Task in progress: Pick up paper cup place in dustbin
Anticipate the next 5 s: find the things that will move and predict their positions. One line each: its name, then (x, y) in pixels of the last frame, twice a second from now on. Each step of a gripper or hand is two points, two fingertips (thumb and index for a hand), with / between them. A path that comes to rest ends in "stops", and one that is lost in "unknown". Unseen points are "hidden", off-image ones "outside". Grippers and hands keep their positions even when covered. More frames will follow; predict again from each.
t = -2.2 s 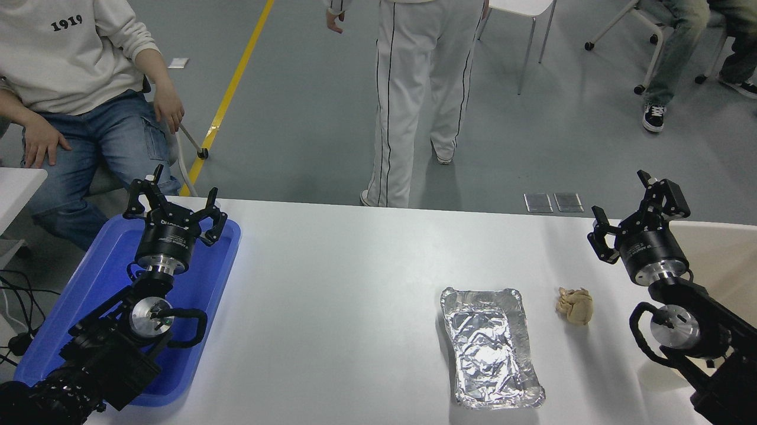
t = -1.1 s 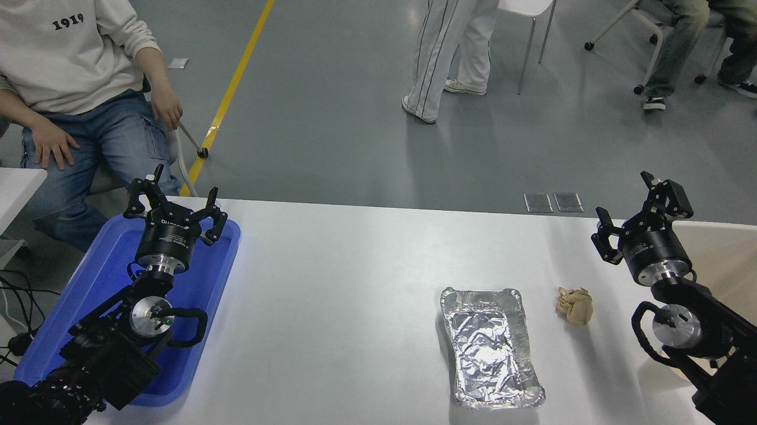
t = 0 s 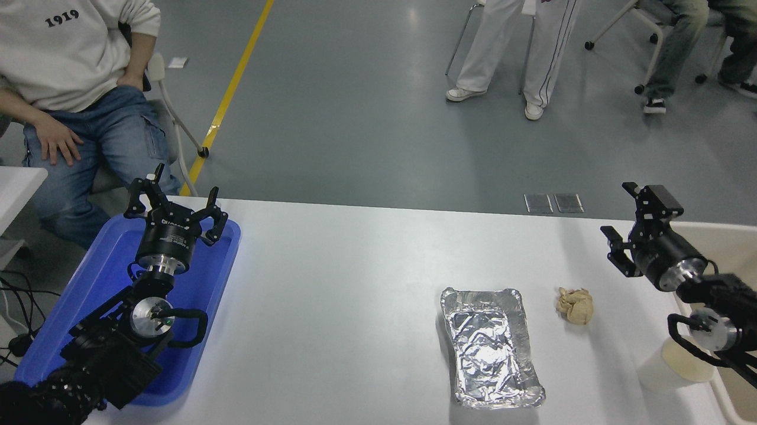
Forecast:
human hand on the left: (83, 142)/(79, 158) (83, 142)/(79, 158) (83, 143)/(79, 159) (83, 138)/(81, 154) (84, 129)/(86, 141) (119, 101)/(121, 116) (111, 106)/(116, 121) outside outside outside outside
human hand on the right: (118, 85)/(127, 92) (118, 85)/(126, 92) (120, 72)/(131, 84) (114, 72)/(130, 92) (97, 123)/(108, 138) (109, 108)/(106, 126) (96, 106)/(93, 123) (92, 117)/(94, 135) (91, 130)/(98, 146) (91, 125)/(95, 140) (91, 116)/(91, 131)
robot's right gripper: (621, 186)/(597, 225) (610, 202)/(616, 242) (620, 218)/(653, 247) (622, 235)/(675, 250) (646, 217)/(712, 217) (652, 213)/(721, 208) (715, 250)/outside outside outside (709, 342)/outside (698, 359)/outside

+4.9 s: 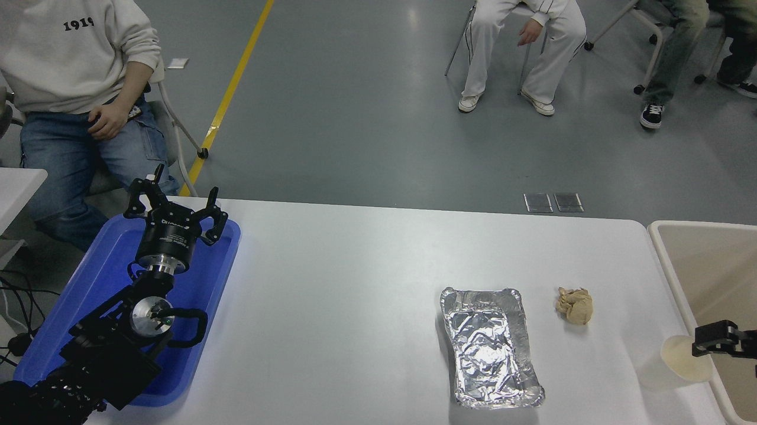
white paper cup: (677, 364) (677, 364) (674, 364) (663, 365) (685, 345) (726, 317) (744, 293) hidden hidden hidden hidden
human hand on the right: (90, 117)/(91, 131) (95, 110)/(88, 129) (92, 112)/(86, 130) (91, 111)/(88, 130) (91, 113)/(91, 129) (91, 110)/(88, 128) (94, 104)/(87, 127) (97, 104)/(89, 126) (92, 105)/(87, 121) stops
robot's right gripper: (699, 356)/outside (693, 366)/(747, 385) (693, 379)/(693, 379) (686, 387)/(686, 387) (703, 371)/(703, 371) outside outside outside outside outside outside

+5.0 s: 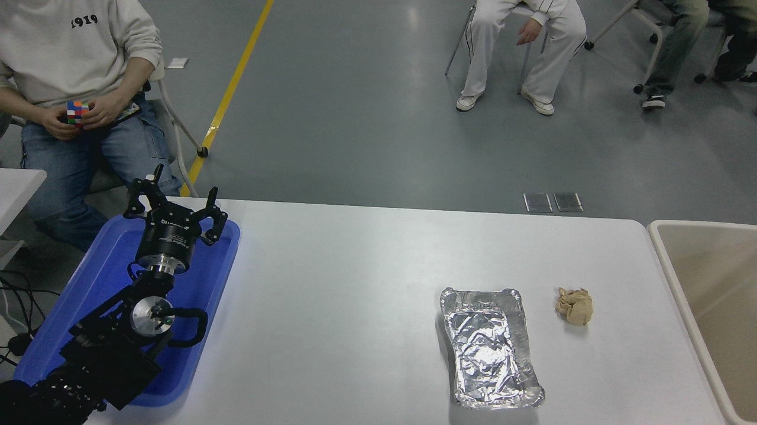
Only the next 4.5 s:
robot's right gripper: outside outside outside outside outside outside (745, 297)/outside (717, 311)/outside (687, 286)/outside (649, 216)/(721, 216)

